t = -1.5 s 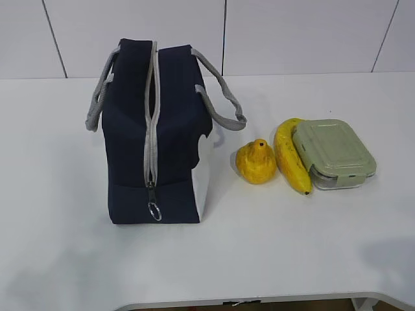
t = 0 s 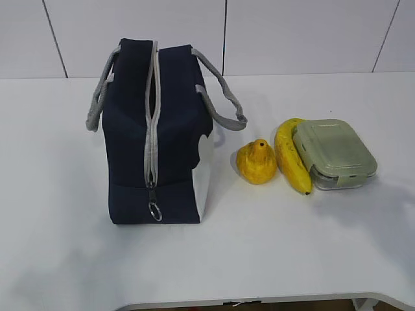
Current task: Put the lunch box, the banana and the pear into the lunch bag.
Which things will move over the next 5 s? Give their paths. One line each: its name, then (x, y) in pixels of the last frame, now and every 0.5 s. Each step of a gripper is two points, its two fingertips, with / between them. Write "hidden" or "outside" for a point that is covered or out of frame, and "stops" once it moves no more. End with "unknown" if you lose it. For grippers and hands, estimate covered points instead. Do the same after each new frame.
robot's right gripper: outside (409, 137)/outside (399, 125)/outside (379, 93)/(401, 102) (370, 94)/(392, 103) (361, 105)/(385, 119) (360, 115)/(385, 126) (358, 136)/(382, 147) (345, 120)/(368, 135) (357, 129)/(381, 141) (358, 130)/(382, 139)

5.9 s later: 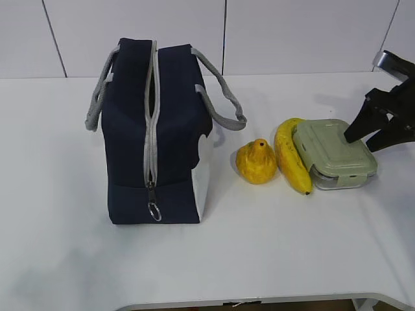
green-lidded lunch box: (335, 154) (332, 154) (326, 152) (322, 152) (322, 152) (321, 152) (320, 152) (319, 152) (317, 152) (316, 152) (314, 152)
yellow banana: (289, 155) (287, 155) (281, 154) (278, 154) (278, 154) (278, 154) (277, 154) (276, 154) (274, 154) stops
yellow pear: (256, 162) (256, 162) (255, 162) (253, 161) (253, 161) (252, 161) (251, 162) (250, 162) (248, 162) stops
robot's right gripper: (351, 139)/(372, 146) (344, 137)/(363, 145) (334, 134)/(352, 145) (332, 130)/(349, 141) (331, 135)/(346, 145) (331, 136)/(346, 145) (330, 138)/(345, 146) (331, 137)/(342, 144) (331, 138)/(342, 145) (331, 138)/(343, 146) (328, 140)/(341, 149)

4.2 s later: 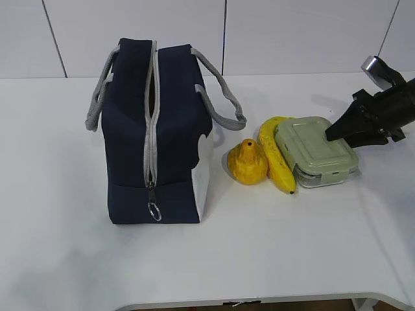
green-lidded lunch box: (316, 152) (315, 152) (312, 152) (309, 152) (307, 152) (307, 152) (307, 152) (307, 152) (306, 152) (305, 151) (303, 151)
yellow banana: (274, 154) (272, 154) (270, 154) (267, 154) (265, 154) (265, 154) (265, 154) (265, 154) (264, 154) stops
yellow pear: (248, 163) (246, 163) (244, 163) (241, 164) (239, 164) (239, 164) (239, 164) (239, 164) (238, 164) (237, 164) (235, 165)
robot's right gripper: (331, 138)/(342, 145) (331, 139)/(343, 146) (326, 140)/(339, 150) (324, 140)/(340, 152) (321, 139)/(338, 152) (320, 137)/(336, 149) (316, 136)/(333, 148) (315, 136)/(331, 148) (316, 138)/(332, 149) (316, 138)/(327, 147) (316, 138)/(325, 146)

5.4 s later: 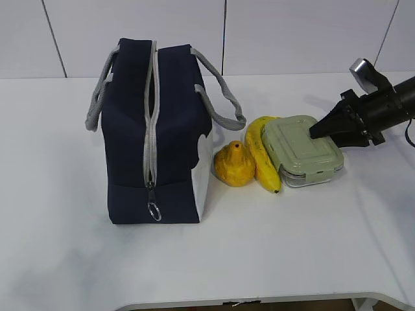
green-lidded lunch box: (303, 151) (303, 151) (303, 151) (305, 150) (308, 148) (311, 144) (311, 137) (308, 127) (303, 112) (305, 80) (280, 60)
robot's right gripper: (316, 137)/(325, 146) (316, 137)/(325, 146) (316, 137)/(325, 146) (317, 135)/(328, 144) (320, 133)/(331, 141) (323, 126)/(334, 135) (323, 120)/(334, 130) (318, 115)/(330, 125) (314, 94)/(326, 104) (320, 60)/(332, 72) (297, 38)/(307, 54)

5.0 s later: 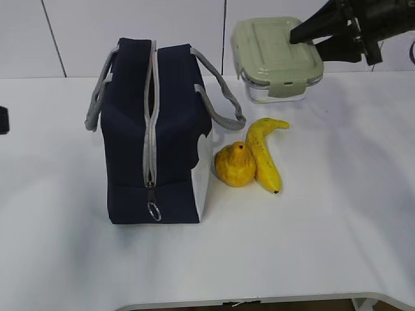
navy lunch bag: (157, 133) (154, 134) (154, 135) (156, 133) (152, 126) (146, 123) (141, 126) (137, 127) (137, 130) (135, 131) (128, 131)
green-lidded lunch box: (278, 59) (233, 49) (209, 34) (184, 32) (172, 63) (169, 89) (155, 103) (139, 113) (136, 118) (133, 121) (119, 123)
robot's left gripper: outside/(2, 120) (50, 75)/(62, 65) (105, 90)/(117, 82) (119, 95)/(120, 95) (118, 75)/(118, 75) (122, 64)/(122, 64) (133, 82)/(134, 82) (133, 85)/(133, 85) (130, 93)/(130, 93) (125, 96)/(126, 96) (100, 94)/(100, 94)
robot's right gripper: (291, 38)/(302, 54) (243, 32)/(253, 50) (230, 11)/(239, 33) (200, 7)/(210, 31) (192, 38)/(203, 57) (192, 90)/(203, 104) (171, 99)/(183, 112) (156, 110)/(168, 122) (157, 117)/(169, 130) (153, 115)/(168, 132) (141, 93)/(157, 115)

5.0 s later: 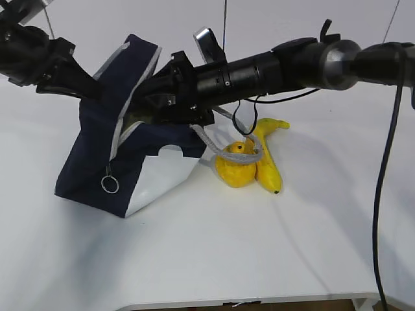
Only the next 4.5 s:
navy lunch bag: (128, 131) (125, 130) (123, 131) (121, 132) (118, 132) (114, 131) (110, 131) stops
robot's left gripper: (100, 94)/(100, 94) (80, 94)/(80, 94) (76, 105)/(76, 104) (76, 108)/(77, 107) (64, 107)/(65, 107) (46, 108)/(46, 107) stops
robot's right gripper: (141, 93)/(157, 115) (143, 73)/(163, 90) (154, 50)/(181, 61) outside/(141, 23) (179, 1)/(210, 9) (226, 77)/(257, 76) (248, 108)/(282, 108) (241, 125)/(272, 125) (244, 139)/(274, 137) (246, 149)/(274, 146)

